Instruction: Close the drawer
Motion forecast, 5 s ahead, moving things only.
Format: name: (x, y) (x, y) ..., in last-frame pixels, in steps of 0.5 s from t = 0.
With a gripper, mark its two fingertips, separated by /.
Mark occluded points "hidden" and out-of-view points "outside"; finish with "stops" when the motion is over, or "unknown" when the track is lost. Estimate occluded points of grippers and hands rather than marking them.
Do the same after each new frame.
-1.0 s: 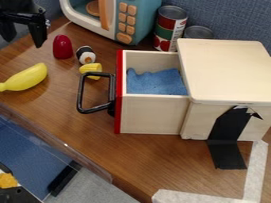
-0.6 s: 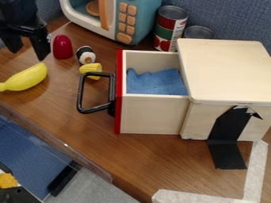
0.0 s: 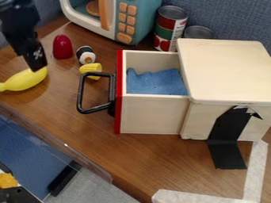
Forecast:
wooden drawer with red front and black handle: (149, 91) (149, 91) (149, 91) (149, 91) (151, 91) (174, 92) (188, 92) (204, 93) (213, 93) stops
black robot gripper: (22, 56)/(39, 70) (32, 66)/(42, 87) (42, 77)/(44, 104) (55, 85)/(53, 115) (74, 92)/(72, 124) (93, 96)/(92, 128) (109, 98)/(109, 131) (123, 99)/(125, 132) (120, 92)/(122, 123) (90, 72)/(91, 101) (59, 53)/(61, 79)

